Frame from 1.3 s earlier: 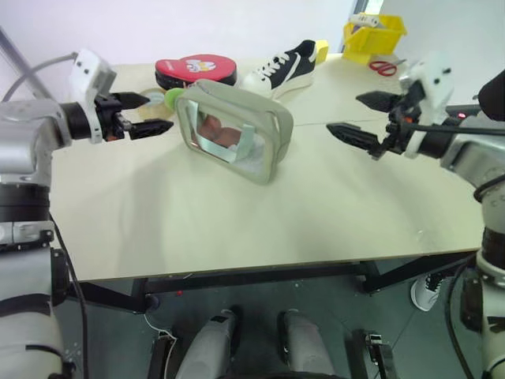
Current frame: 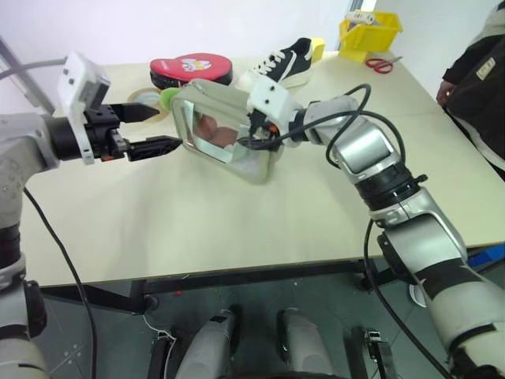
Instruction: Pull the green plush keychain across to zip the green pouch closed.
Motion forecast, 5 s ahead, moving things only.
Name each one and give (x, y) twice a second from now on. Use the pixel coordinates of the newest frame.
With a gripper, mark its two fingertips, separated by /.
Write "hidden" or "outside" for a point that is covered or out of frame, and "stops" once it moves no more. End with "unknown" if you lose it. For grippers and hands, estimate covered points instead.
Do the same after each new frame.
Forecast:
green pouch with clear window: (230, 131) (252, 137) (263, 141) (263, 141) (261, 144) (256, 150) (250, 156) (246, 159) stops
green plush keychain: (170, 99) (190, 117) (198, 128) (197, 130) (196, 133) (188, 142) (179, 151) (173, 156) (173, 156) (171, 148) (204, 132)
left gripper: (160, 111)/(183, 141) (167, 113)/(190, 142) (171, 116)/(194, 143) (174, 118)/(196, 144) (174, 119)/(196, 146) (162, 125)/(184, 151) (149, 131)/(171, 157) (141, 133)/(162, 161) (159, 146)/(179, 175) (171, 153)/(175, 163) (204, 140)/(204, 145)
right gripper: (246, 115)/(236, 141) (281, 127)/(276, 135) (290, 103)/(284, 127) (275, 98)/(269, 126) (268, 125)/(262, 137) (281, 124)/(276, 146) (294, 124)/(289, 155) (302, 129)/(298, 161) (301, 141)/(298, 153) stops

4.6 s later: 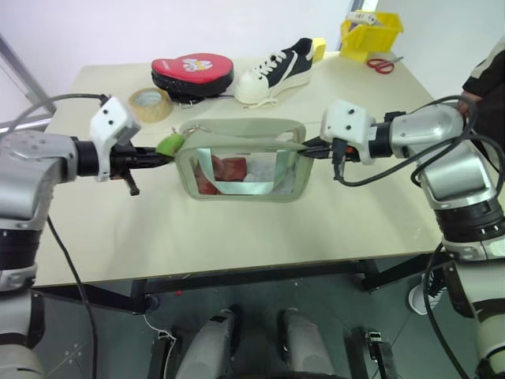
green plush keychain: (170, 146) (212, 129) (221, 127) (221, 126) (222, 126) (224, 125) (230, 122) (259, 113) (344, 128) (317, 177) (320, 179)
left gripper: (173, 154)/(173, 159) (212, 136)/(212, 142) (194, 105)/(204, 138) (181, 136)/(193, 172) (182, 145)/(191, 166) (185, 148)/(192, 157) (188, 148)/(195, 156) (188, 148)/(195, 156) (192, 149)/(199, 156) (189, 146)/(197, 159) (182, 137)/(198, 167)
right gripper: (300, 144)/(297, 152) (299, 144)/(295, 152) (297, 143)/(294, 150) (296, 142)/(293, 149) (299, 123)/(293, 143) (305, 92)/(294, 132) (222, 112)/(214, 149) (262, 116)/(255, 124) (340, 131)/(339, 137) (318, 162)/(312, 173) (354, 117)/(334, 148)

